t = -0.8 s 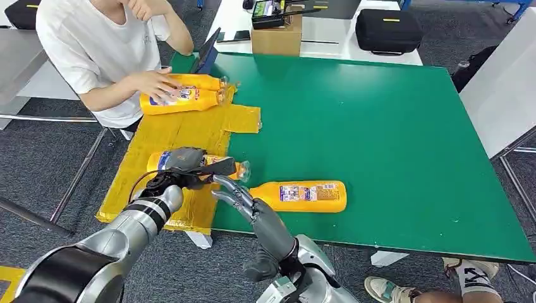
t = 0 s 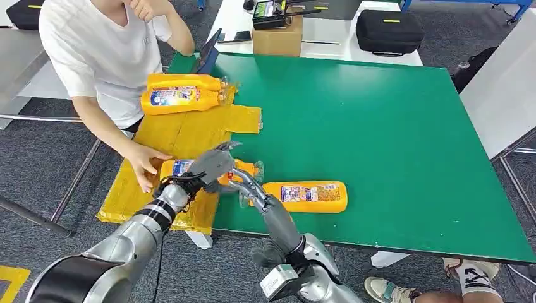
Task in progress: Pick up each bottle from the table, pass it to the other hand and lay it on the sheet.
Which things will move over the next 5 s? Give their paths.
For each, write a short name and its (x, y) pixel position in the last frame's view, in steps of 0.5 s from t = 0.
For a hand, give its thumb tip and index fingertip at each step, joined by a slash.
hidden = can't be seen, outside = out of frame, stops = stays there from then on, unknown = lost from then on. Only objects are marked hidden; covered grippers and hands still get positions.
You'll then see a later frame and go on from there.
orange detergent bottle: (209, 172) (189, 142) (176, 122) stops
orange detergent bottle: (296, 197) (296, 197) (296, 197) (295, 196) (294, 196) (293, 191) (292, 184) (291, 178) (286, 166) (254, 188) (233, 215)
left robot hand: (228, 187)/(242, 143) (182, 133)/(167, 113) (142, 150)/(120, 127) (139, 160)/(113, 132) (151, 159)/(124, 130) (155, 158)/(128, 130) (156, 159)/(129, 131) (171, 168)/(146, 138) (236, 213)/(210, 171) (258, 237)/(232, 178) (257, 240)/(246, 175)
right robot hand: (252, 253)/(229, 182) (247, 253)/(261, 177) (296, 235)/(309, 179) (314, 224)/(325, 176) (309, 214)/(315, 170) (305, 210)/(310, 173) (305, 202)/(310, 171) (305, 198)/(313, 169) (293, 200)/(313, 162) (268, 222)/(280, 178) (252, 247)/(248, 197)
human hand on the left: (173, 157)/(157, 172) (152, 132)/(153, 147) (142, 111)/(146, 124) (140, 107)/(143, 119) stops

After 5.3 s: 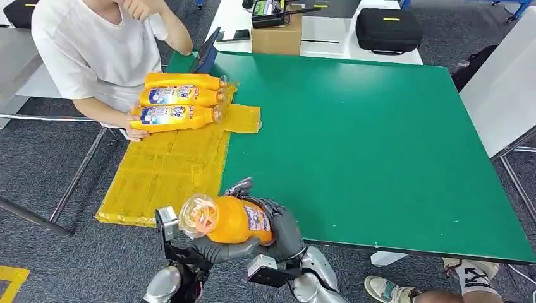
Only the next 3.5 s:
orange detergent bottle: (234, 221) (231, 218) (226, 208) (212, 174) (200, 167) (189, 166) (190, 164) (196, 169)
left robot hand: (259, 240)/(252, 182) (256, 234)/(242, 186) (251, 220)/(227, 184) (235, 183)/(199, 153) (219, 175)/(199, 146) (206, 172)/(200, 147) (210, 171)/(208, 145) (220, 168)/(211, 144)
right robot hand: (254, 248)/(245, 198) (252, 251)/(243, 194) (247, 257)/(240, 192) (238, 266)/(237, 201) (238, 260)/(233, 199) (236, 255)/(228, 198) (239, 254)/(235, 195) (253, 247)/(267, 181)
human hand on the left: (138, 108)/(140, 119) (134, 105)/(137, 120) (138, 91)/(141, 107) (173, 45)/(178, 49) (183, 51)/(192, 53) (185, 56)/(198, 59) stops
human hand on the right: (116, 1)/(124, 8) (125, 1)/(131, 3) (134, 2)/(138, 0) (138, 6)/(143, 0) stops

